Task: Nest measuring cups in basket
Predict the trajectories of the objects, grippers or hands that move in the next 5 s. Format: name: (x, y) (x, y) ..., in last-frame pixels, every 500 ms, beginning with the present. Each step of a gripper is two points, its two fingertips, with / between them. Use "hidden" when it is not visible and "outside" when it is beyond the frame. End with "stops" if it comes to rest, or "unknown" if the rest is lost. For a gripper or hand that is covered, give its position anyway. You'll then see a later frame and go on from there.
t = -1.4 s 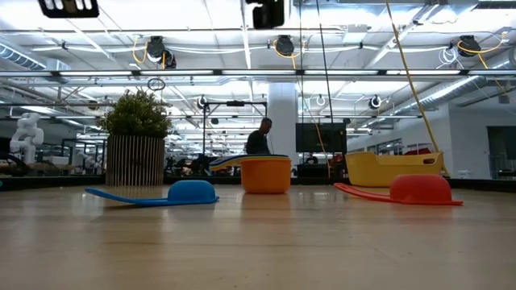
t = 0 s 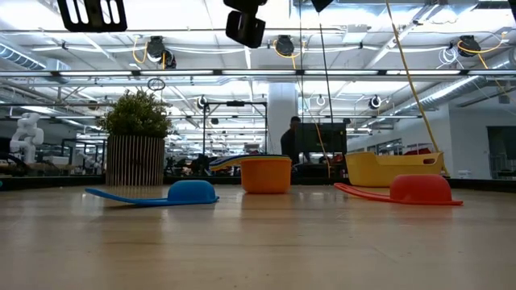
yellow measuring cup: hidden hidden hidden (175, 8) (194, 36) (222, 44) (258, 40) (272, 47) (271, 63) (259, 95) (251, 124)
robot's left gripper: outside outside outside outside (106, 59)/outside (124, 55)/(143, 1) (151, 29)/outside (183, 25)/outside (216, 37)/outside (212, 29)/outside (209, 16)/outside
robot's right gripper: outside outside outside outside (220, 16)/(220, 17) (241, 21)/(241, 21) (274, 21)/(274, 21) (293, 36)/(293, 36) (296, 51)/(296, 51) (272, 77)/(272, 77) (274, 102)/(274, 102)

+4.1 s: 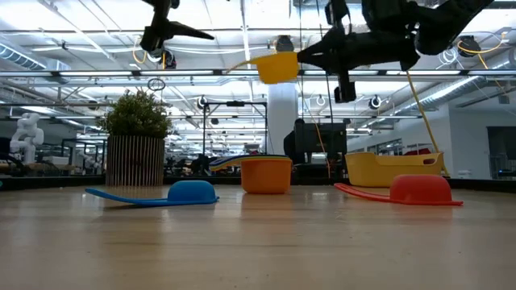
yellow measuring cup: (271, 67) (256, 102) (252, 128) (251, 139) (251, 145) (252, 152) (253, 160) stops
robot's left gripper: (216, 38)/(230, 1) (212, 26)/outside (208, 14)/outside (212, 6)/outside (212, 8)/outside (212, 8)/outside (208, 20)/outside (196, 93)/(219, 66) (209, 139)/(230, 124) (188, 154)/(195, 152) (198, 165)/(202, 163)
robot's right gripper: (293, 55)/(293, 55) (271, 88)/(271, 88) (274, 108)/(274, 108) (270, 115)/(270, 115) (273, 125)/(273, 125) (277, 131)/(281, 139) (280, 133)/(286, 144) (300, 97)/(305, 108) (348, 67)/(352, 80) (354, 55)/(357, 68) (361, 46)/(363, 61)

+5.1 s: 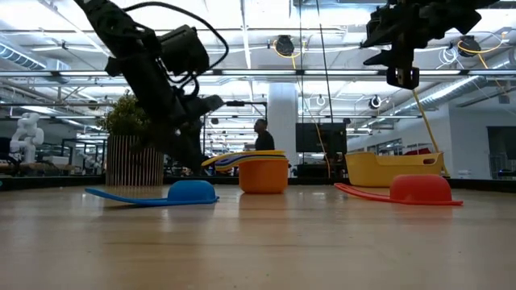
teal measuring cup: (1, 184) (1, 184) (1, 184) (1, 184) (1, 184) (1, 184) (1, 184) (1, 189) (8, 189) (90, 110) (171, 43)
blue measuring cup: (173, 195) (173, 195) (169, 196) (163, 197) (153, 199) (148, 200) stops
robot's left gripper: (200, 172)/(204, 170) (224, 172)/(228, 169) (218, 174)/(223, 169) (163, 195)/(169, 190) (81, 181)/(87, 177) outside outside outside outside (131, 106)/(131, 105) (188, 30)/(188, 29)
robot's right gripper: (363, 44)/(364, 59) (370, 41)/(372, 56) (374, 45)/(376, 60) (381, 51)/(383, 66) (373, 54)/(377, 68) (361, 41)/(366, 55) (368, 9)/(372, 27) (373, 0)/(377, 22) (369, 3)/(373, 25) (364, 9)/(367, 30) (348, 7)/(352, 26)

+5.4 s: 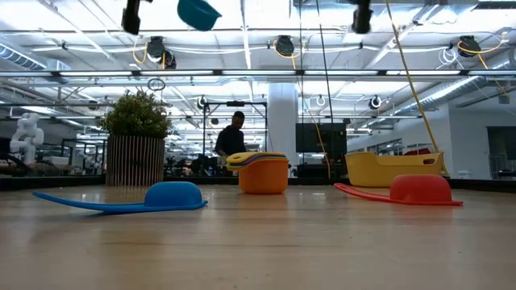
teal measuring cup: (198, 13) (219, 2) (221, 1) (227, 3) (230, 4) (231, 4) (231, 7) (230, 11) (231, 13) (246, 6) (265, 1)
robot's left gripper: outside outside outside outside outside outside outside (212, 2)/(212, 2) (212, 5)/outside (219, 14)/outside (224, 4)/outside
robot's right gripper: outside outside outside/(250, 5) outside/(249, 1) outside/(251, 4) outside/(252, 3) outside/(252, 5) (252, 8)/(252, 8) (255, 11)/(255, 11) (272, 0)/(272, 0) outside

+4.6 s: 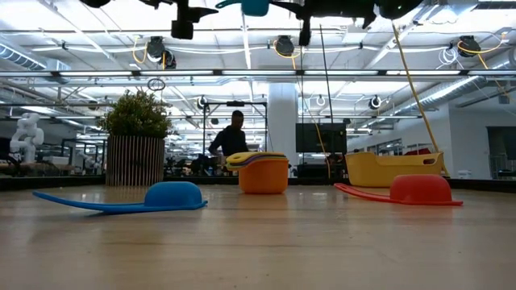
teal measuring cup: (250, 4) (268, 0) hidden hidden hidden hidden hidden hidden hidden hidden hidden
robot's left gripper: (220, 12)/outside (222, 2)/outside outside outside outside outside outside outside outside outside outside

